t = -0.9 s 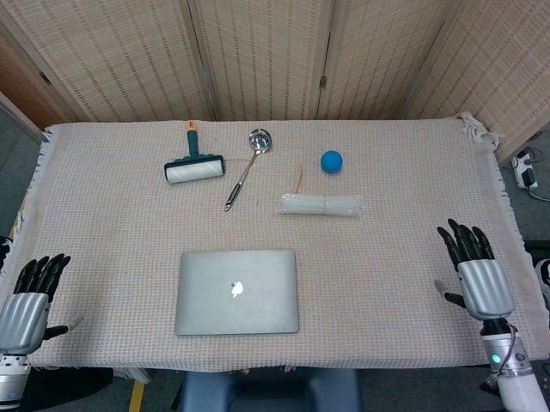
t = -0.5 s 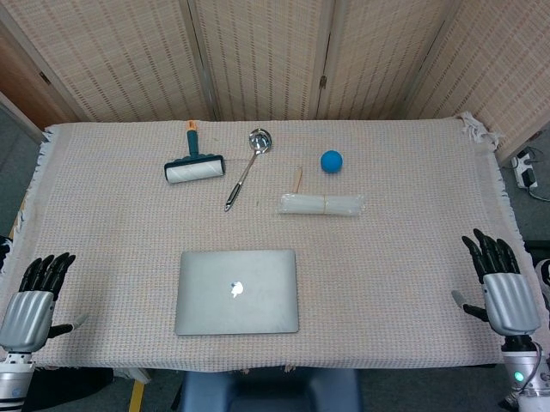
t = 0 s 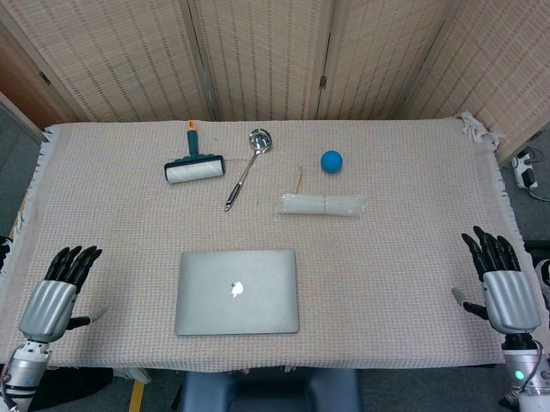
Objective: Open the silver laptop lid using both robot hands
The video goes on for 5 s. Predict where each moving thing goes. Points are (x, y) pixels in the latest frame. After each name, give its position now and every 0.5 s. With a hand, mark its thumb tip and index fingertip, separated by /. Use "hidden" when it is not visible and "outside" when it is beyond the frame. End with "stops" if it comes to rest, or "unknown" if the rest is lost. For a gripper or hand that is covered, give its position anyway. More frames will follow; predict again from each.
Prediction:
silver laptop: (237, 292) (237, 292) (237, 292) (237, 292) (237, 291) (237, 283) (235, 263) (236, 252) (236, 251) (235, 246) (235, 240)
left robot hand: (106, 309)/(101, 251) (180, 322)/(209, 272) (219, 336)/(252, 294) (241, 341)/(277, 303) (240, 335)/(273, 296) (238, 324)/(268, 285) (235, 292)/(257, 261) (237, 269)/(256, 239) (237, 263)/(255, 233) (236, 258)/(254, 227) (231, 238)/(247, 203)
right robot hand: (453, 288)/(462, 234) (445, 288)/(451, 233) (443, 288)/(448, 234) (442, 288)/(447, 235) (443, 288)/(448, 235) (438, 291)/(440, 239) (417, 304)/(411, 252) (377, 309)/(353, 278) (321, 307)/(293, 287) (300, 305)/(273, 288) (297, 303)/(269, 286)

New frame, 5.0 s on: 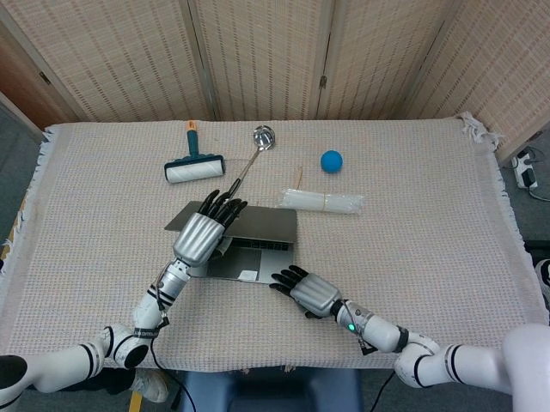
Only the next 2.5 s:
silver laptop: (235, 240) (235, 236) (234, 218) stops
left robot hand: (231, 238)/(247, 203) (215, 200)/(221, 155) (185, 167)/(177, 120) (170, 176)/(162, 129) (125, 221)/(113, 174) (75, 276)/(57, 228)
right robot hand: (297, 303)/(269, 286) (294, 300)/(267, 282) (293, 298)/(266, 279) (302, 291)/(276, 271) (354, 266)/(331, 238) (429, 267)/(415, 229)

